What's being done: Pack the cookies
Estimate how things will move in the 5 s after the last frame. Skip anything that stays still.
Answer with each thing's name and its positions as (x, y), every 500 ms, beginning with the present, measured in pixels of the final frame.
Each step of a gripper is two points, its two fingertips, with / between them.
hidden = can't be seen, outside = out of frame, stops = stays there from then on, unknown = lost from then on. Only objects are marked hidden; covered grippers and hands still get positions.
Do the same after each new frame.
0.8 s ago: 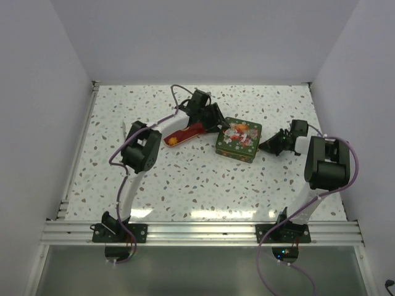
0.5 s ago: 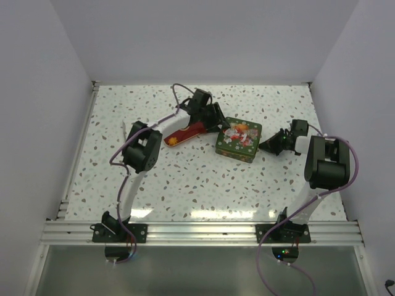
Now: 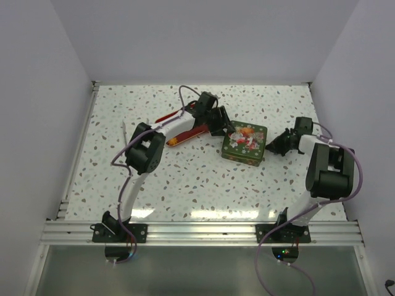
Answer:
robot's left gripper: (227, 135)/(235, 131) (230, 138)/(238, 133) (230, 138)/(238, 133) (229, 138)/(238, 134) (227, 137)/(235, 133) (223, 133)/(232, 129) (219, 140)/(228, 136) stops
robot's right gripper: (265, 147)/(265, 147) (275, 134)/(275, 134) (263, 138)/(263, 138) (262, 139)/(262, 139) (266, 139)/(266, 139) (271, 126)/(272, 128) (283, 142)/(283, 142) (266, 160)/(267, 161) (260, 157)/(260, 157) (258, 154)/(258, 155) (272, 141)/(272, 141)

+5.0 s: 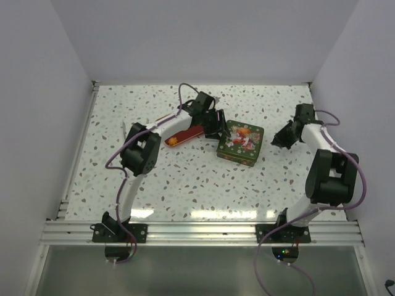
robot's left gripper: (221, 139)/(230, 136) (222, 139)/(231, 136) (222, 139)/(231, 136) (215, 137)/(226, 133) (196, 122)/(209, 117) (147, 120)/(162, 113) (111, 165)/(131, 158) (116, 152)/(137, 150) (116, 144)/(136, 143) (116, 140)/(137, 139) (116, 140)/(137, 139)
robot's right gripper: (272, 143)/(272, 144) (256, 137)/(256, 137) (254, 142)/(254, 143) (257, 143)/(258, 143) (263, 134)/(263, 134) (263, 97)/(268, 106) (272, 80)/(279, 90) (261, 96)/(269, 108) (259, 104)/(268, 115) (258, 116)/(270, 127) (262, 133)/(279, 143)

